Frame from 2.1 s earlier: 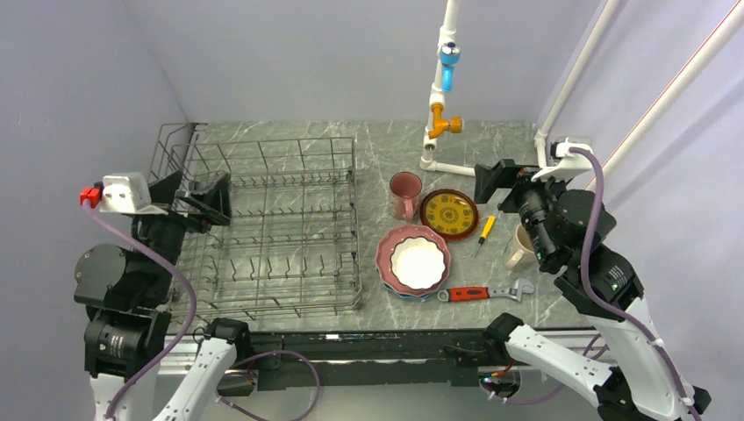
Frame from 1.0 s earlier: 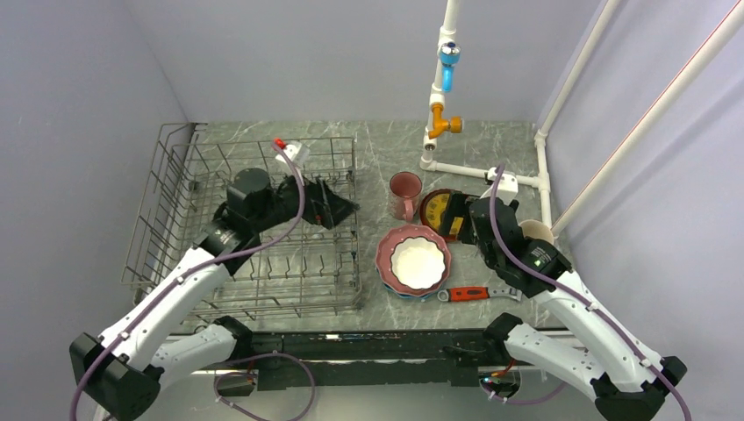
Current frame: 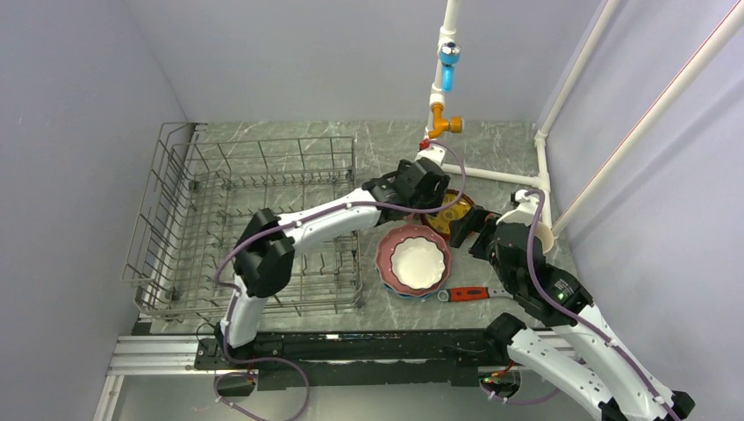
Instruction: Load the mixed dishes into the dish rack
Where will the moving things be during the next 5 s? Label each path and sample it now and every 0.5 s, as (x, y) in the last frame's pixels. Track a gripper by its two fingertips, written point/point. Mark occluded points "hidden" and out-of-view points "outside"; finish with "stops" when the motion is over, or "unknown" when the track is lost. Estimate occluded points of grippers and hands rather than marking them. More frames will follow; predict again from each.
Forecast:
pink patterned mug: (405, 194) (405, 195) (407, 195) (407, 190) (402, 187) (389, 193) (385, 184) (385, 181) (385, 173) (382, 171) (349, 181)
robot's left gripper: (409, 191)/(434, 201) (412, 189)/(430, 200) (415, 195)/(419, 197) (421, 198)/(423, 200) (413, 169)/(415, 170) (384, 189)/(385, 189) (375, 185)/(376, 186) (375, 184)/(376, 186) (376, 181)/(377, 183) (371, 186)/(373, 188) (319, 187)/(342, 211)
robot's right gripper: (452, 222)/(487, 231) (461, 224)/(495, 233) (459, 224)/(493, 234) (455, 225)/(489, 235) (443, 226)/(477, 231) (394, 215)/(412, 209) (390, 205)/(402, 209) (375, 202)/(381, 208) (374, 198)/(375, 201) (374, 198)/(373, 200) (367, 202)/(368, 203)

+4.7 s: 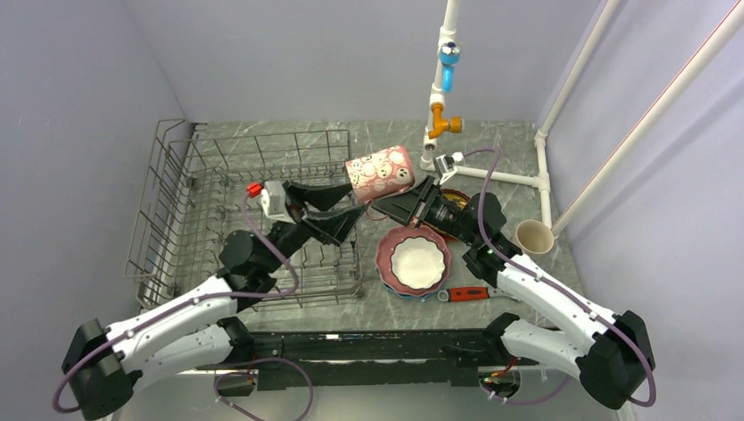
pink patterned mug: (380, 177) (320, 185) (267, 210) (234, 248) (221, 265) (220, 277) (219, 278) (219, 280) stops
robot's left gripper: (351, 185)/(365, 204) (273, 186)/(303, 207) (186, 207)/(223, 218) (169, 220)/(206, 232) (169, 222)/(207, 234) (173, 222)/(211, 235) (181, 219)/(219, 231) (185, 219)/(223, 231) (188, 216)/(226, 229) (193, 214)/(231, 227) (204, 212)/(241, 226)
robot's right gripper: (372, 201)/(373, 202) (348, 201)/(350, 202) (269, 231)/(271, 228) (256, 269)/(258, 264) (243, 279)/(244, 273) (246, 289)/(247, 283) (244, 293)/(247, 278) (244, 290)/(248, 269) (256, 267)/(257, 264) (246, 290)/(247, 288) (261, 260)/(263, 257)

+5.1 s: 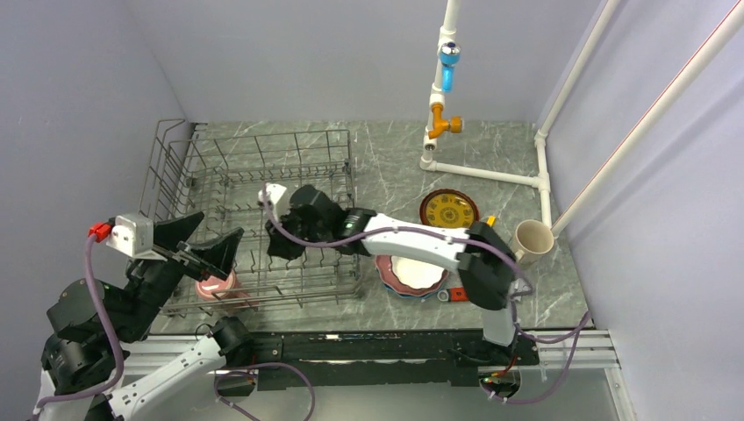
white scalloped bowl: (417, 263) (417, 263) (417, 263) (417, 263) (417, 263) hidden hidden (415, 265) (415, 264) (415, 255) (370, 225)
robot's left gripper: (205, 211)/(243, 225) (234, 201)/(273, 214) (355, 202)/(385, 223) (411, 256)/(431, 283) (420, 268)/(430, 287) (416, 270)/(429, 297) (396, 256)/(411, 281) (383, 240)/(400, 257) (392, 254)/(399, 260) (399, 245)/(399, 245) (354, 199)/(354, 199)
robot's right gripper: (269, 252)/(272, 248) (377, 203)/(397, 197) (453, 198)/(473, 203) (489, 204)/(506, 213) (514, 206)/(528, 217) (515, 207)/(530, 219) (507, 206)/(523, 218) (505, 207)/(522, 219) (501, 208)/(518, 219) (492, 206)/(512, 217) (428, 202)/(463, 201)

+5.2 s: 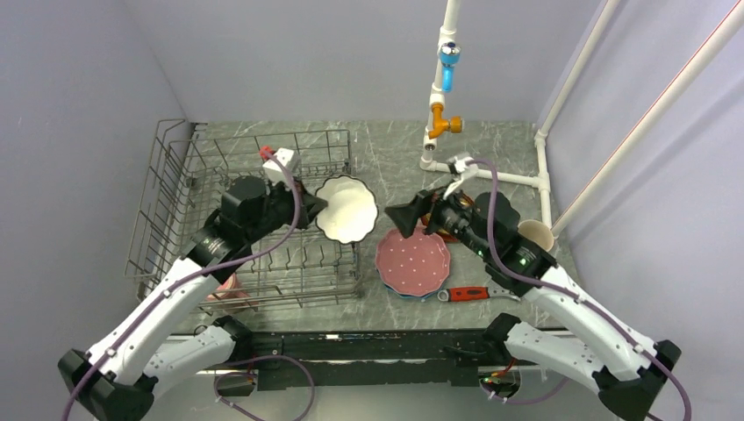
white scalloped bowl: (345, 209) (333, 216) (324, 217) (319, 216) (327, 223) hidden (303, 234) hidden (314, 229) (318, 225) (321, 219)
robot's left gripper: (326, 201)/(326, 201) (318, 212)/(318, 212) (310, 214)/(310, 214) (304, 217)/(304, 217) (293, 212)/(312, 213) (228, 207)/(263, 209) (210, 219)/(248, 219) (279, 233)/(303, 246) (299, 235)/(315, 249) (321, 245)/(326, 251) (326, 241)/(326, 241)
robot's right gripper: (387, 208)/(416, 194) (350, 213)/(365, 201) (329, 222)/(341, 218) (324, 216)/(337, 217) (337, 221)/(352, 224) (320, 217)/(338, 218) (325, 215)/(326, 214) (329, 212)/(330, 212) (334, 212)/(335, 212) (336, 210)/(337, 210) (335, 199)/(367, 194)

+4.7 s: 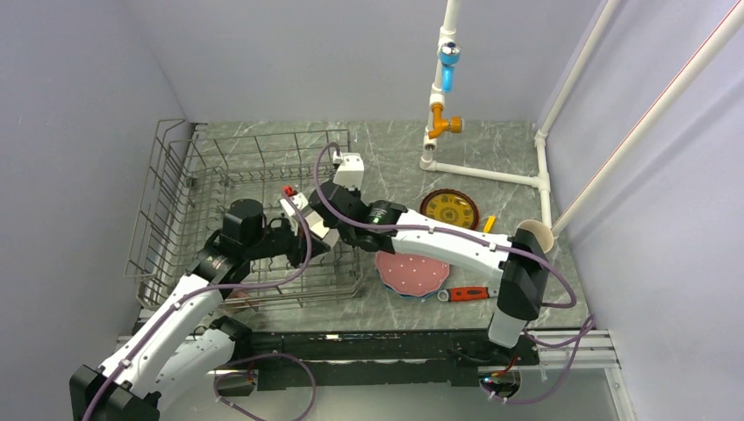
robot's left gripper: (329, 246)/(329, 246) (327, 233)/(327, 233) (327, 207)/(327, 207) (311, 194)/(311, 194) (310, 202)/(310, 202) (307, 206)/(307, 206) (309, 209)/(309, 209) (310, 211)/(310, 211) (316, 205)/(316, 205) (320, 197)/(320, 197) (324, 206)/(324, 206)
robot's right gripper: (331, 206)/(333, 206) (340, 191)/(374, 182) (350, 195)/(383, 186) (350, 196)/(384, 186) (329, 222)/(358, 208) (335, 230)/(363, 217) (349, 238)/(366, 235) (354, 214)/(355, 214) stops

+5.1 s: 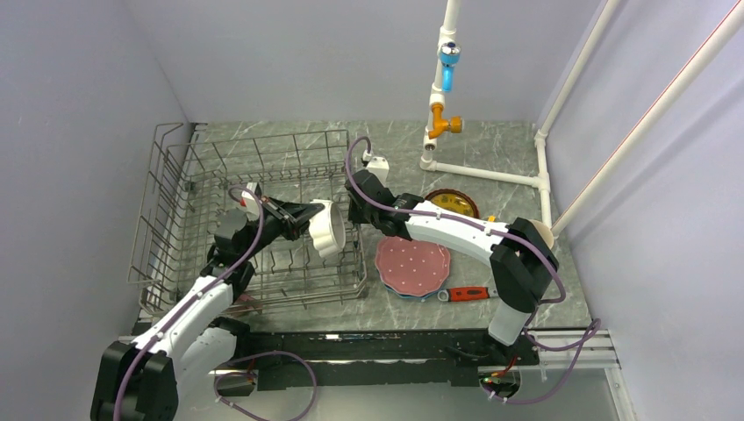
robot's left gripper: (323, 206)/(323, 206) (317, 208)/(317, 208) (313, 215)/(312, 211) (309, 226)/(311, 210) (318, 226)/(325, 208) (319, 229)/(331, 209) (309, 237)/(325, 220) (306, 237)/(325, 223) (326, 233)/(344, 222) (311, 236)/(333, 227) (272, 219)/(302, 216)
robot's right gripper: (351, 210)/(352, 210) (350, 210)/(351, 210) (349, 209)/(350, 210) (349, 209)/(350, 209) (349, 209)/(350, 209) (349, 209)/(350, 209) (347, 210)/(350, 210) (332, 209)/(351, 208) (331, 210)/(349, 209) (328, 209)/(354, 206) (347, 193)/(379, 188)

